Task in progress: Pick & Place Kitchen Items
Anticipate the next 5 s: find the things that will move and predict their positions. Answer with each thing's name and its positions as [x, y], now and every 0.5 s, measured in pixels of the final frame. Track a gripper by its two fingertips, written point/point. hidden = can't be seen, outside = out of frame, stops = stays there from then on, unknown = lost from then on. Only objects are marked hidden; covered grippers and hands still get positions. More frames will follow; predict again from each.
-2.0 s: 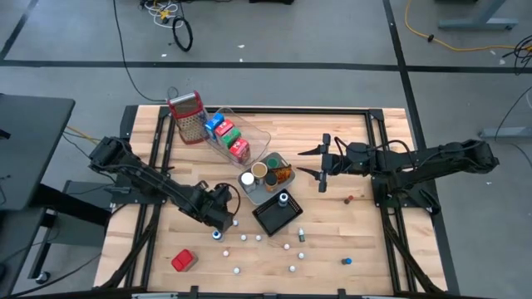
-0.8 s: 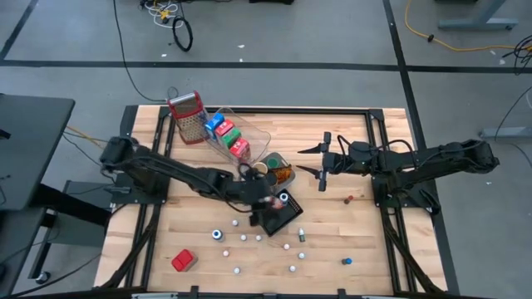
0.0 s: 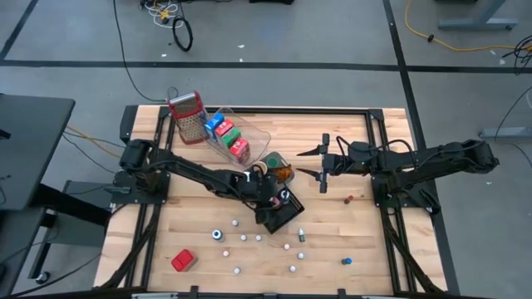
blue bottle with white cap: [218, 236] [218, 236] [218, 236] [218, 236] [218, 236] [218, 236] [218, 236] [218, 236] [218, 236] [218, 235] [231, 226]
robot's left gripper: [273, 193]/[275, 202] [277, 194]/[277, 203] [279, 189]/[280, 201] [281, 190]/[282, 203] [266, 189]/[266, 204] [241, 197]/[240, 213] [228, 204]/[227, 217] [229, 209]/[228, 221] [224, 225]/[222, 237] [224, 230]/[222, 241] [239, 226]/[238, 234]

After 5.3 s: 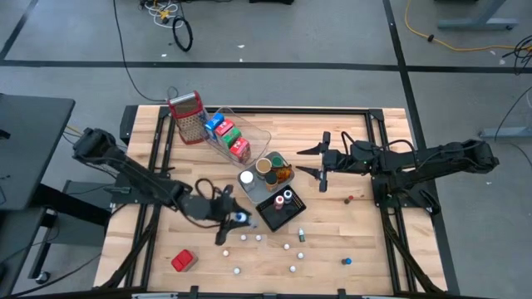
blue bottle with white cap: [242, 218] [258, 204] [267, 202] [274, 208] [285, 214] stops
robot's left gripper: [251, 215]/[250, 224] [264, 201]/[264, 208] [272, 199]/[273, 206] [273, 204]/[273, 213] [270, 206]/[271, 213] [274, 208]/[274, 218] [266, 190]/[267, 201] [249, 188]/[249, 199] [245, 197]/[245, 208] [238, 213]/[239, 223] [236, 215]/[238, 224]
robot's right gripper: [296, 166]/[297, 153] [296, 166]/[297, 152] [296, 166]/[297, 152] [296, 166]/[297, 152] [296, 166]/[297, 153] [296, 172]/[296, 159] [298, 193]/[296, 180] [289, 208]/[285, 197] [274, 225]/[270, 214] [274, 230]/[269, 219] [274, 230]/[270, 219]

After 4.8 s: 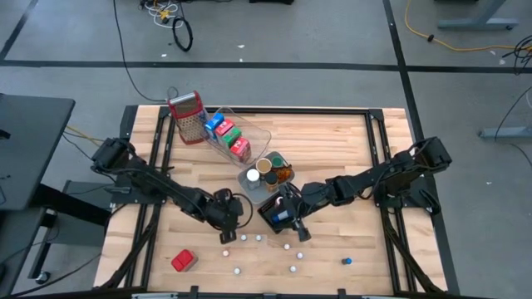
robot's left gripper: [237, 213]/[239, 223] [236, 216]/[238, 225] [235, 219]/[237, 225] [251, 220]/[251, 225] [268, 203]/[268, 207] [268, 205]/[268, 210] [271, 202]/[271, 208] stops
robot's right gripper: [274, 230]/[269, 219] [274, 230]/[270, 219] [274, 230]/[270, 219] [274, 229]/[270, 218] [274, 229]/[270, 219] [275, 230]/[270, 219] [289, 218]/[286, 207] [335, 206]/[334, 196] [347, 202]/[348, 192] [350, 204]/[351, 194] [347, 204]/[348, 197]

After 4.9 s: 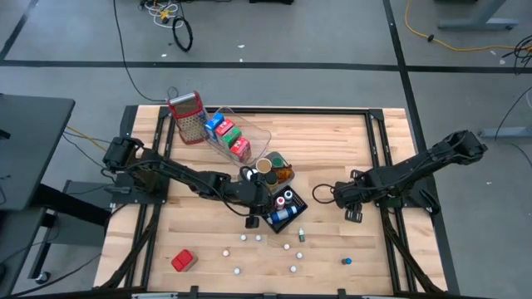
small red-capped bottle: hidden hidden [298, 208] [288, 210] [282, 207] hidden [288, 205] stops
robot's left gripper: [275, 202]/[274, 208] [275, 202]/[274, 208] [274, 202]/[274, 208] [267, 188]/[267, 194] [264, 191]/[264, 197] [263, 191]/[263, 197] [263, 191]/[263, 197] [263, 190]/[263, 196] [263, 189]/[263, 195] [267, 189]/[267, 195] [268, 188]/[268, 194]
robot's right gripper: [347, 204]/[348, 197] [346, 206]/[347, 202] [307, 213]/[306, 208] [285, 217]/[284, 212] [286, 208]/[286, 203] [287, 210]/[287, 202] [292, 223]/[289, 213] [325, 257]/[318, 250] [355, 277]/[346, 271] stops

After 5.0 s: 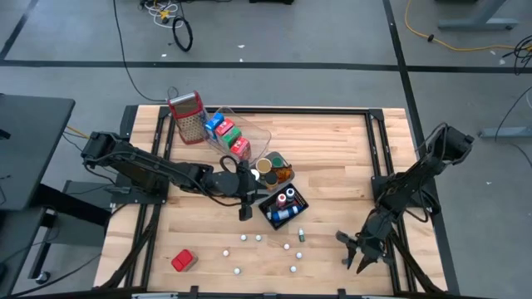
robot's left gripper: [268, 188]/[268, 194] [268, 188]/[268, 194] [268, 188]/[269, 194] [268, 188]/[269, 194] [268, 188]/[269, 194] [269, 188]/[270, 194] [273, 187]/[273, 193] [281, 199]/[282, 205] [283, 209]/[283, 215] [276, 205]/[278, 210] [277, 205]/[278, 211]
robot's right gripper: [357, 274]/[349, 270] [354, 276]/[345, 272] [354, 276]/[345, 272] [352, 273]/[344, 268] [350, 272]/[342, 267] [350, 272]/[342, 267] [351, 270]/[343, 265] [347, 266]/[340, 260] stops

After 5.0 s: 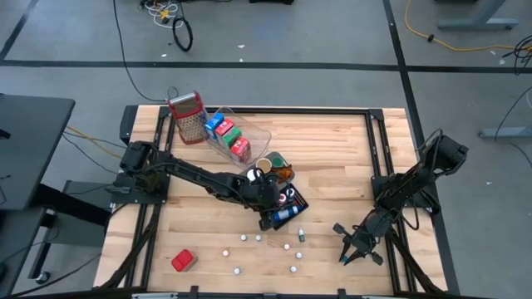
small blue-capped bottle: [343, 259] [314, 224] [299, 201] [295, 192] [296, 197] stops
robot's left gripper: [277, 205]/[278, 211] [276, 200]/[278, 206] [275, 197]/[276, 203] [275, 197]/[276, 203] [275, 197]/[276, 203] [281, 198]/[283, 203] [276, 204]/[278, 212] [279, 211]/[281, 221] stops
robot's right gripper: [344, 265]/[340, 262] [309, 220]/[309, 216] [295, 199]/[296, 194] [294, 195]/[294, 190] [293, 200]/[295, 190] [299, 194]/[301, 185] [301, 196]/[302, 183] [300, 194]/[303, 181] [304, 185]/[308, 174] [303, 188]/[307, 176] [300, 197]/[302, 185]

